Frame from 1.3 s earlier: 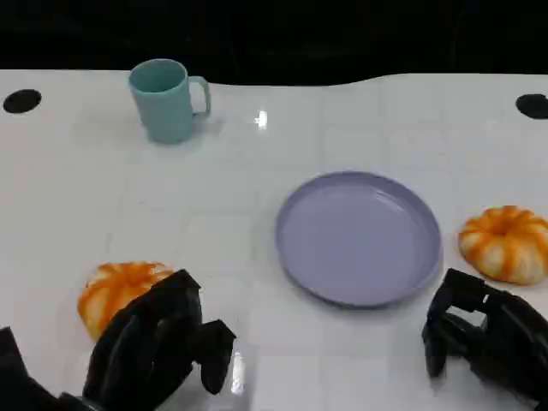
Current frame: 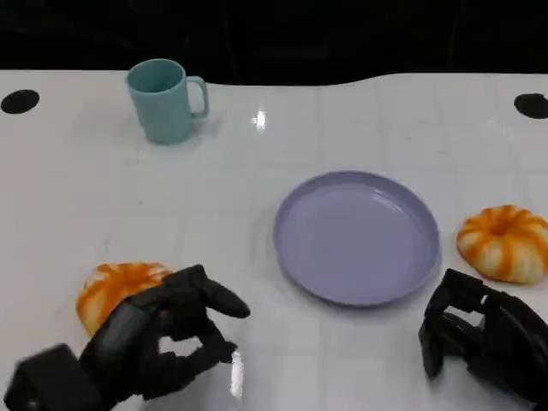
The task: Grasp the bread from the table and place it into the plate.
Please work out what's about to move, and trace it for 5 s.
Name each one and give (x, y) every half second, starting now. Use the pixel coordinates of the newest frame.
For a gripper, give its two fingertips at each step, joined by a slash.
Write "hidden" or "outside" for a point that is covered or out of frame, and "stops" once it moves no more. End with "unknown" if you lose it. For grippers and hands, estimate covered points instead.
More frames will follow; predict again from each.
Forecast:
orange striped bread: (129, 304) (129, 304) (129, 304) (132, 295) (135, 286) (141, 273) (152, 254) (197, 210) (275, 185) (335, 195) (354, 187)
left gripper: (231, 358)/(249, 313) (188, 360)/(207, 265) (143, 360)/(174, 261) (134, 344)/(165, 259) (125, 329)/(157, 257) (123, 312)/(154, 249) (131, 293)/(160, 235) (172, 249)/(202, 191) (248, 222)/(280, 166) (308, 229)/(340, 176) (328, 219)/(359, 175)

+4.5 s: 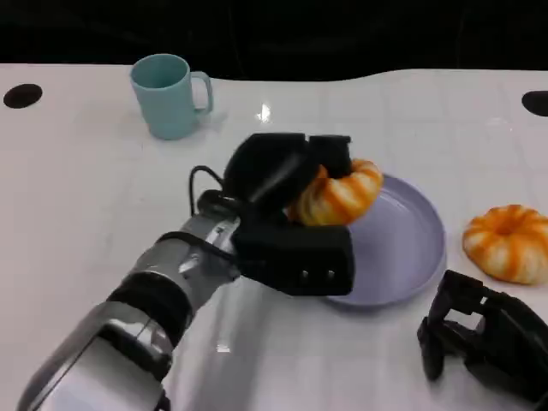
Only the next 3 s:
orange striped bread: (335, 195) (354, 187) (365, 231) stops
left gripper: (308, 229)/(340, 176) (328, 219)/(359, 175) (323, 235)/(366, 156) (314, 215)/(367, 137) (289, 260)/(308, 192) (264, 305)/(249, 247) (248, 332)/(214, 280)

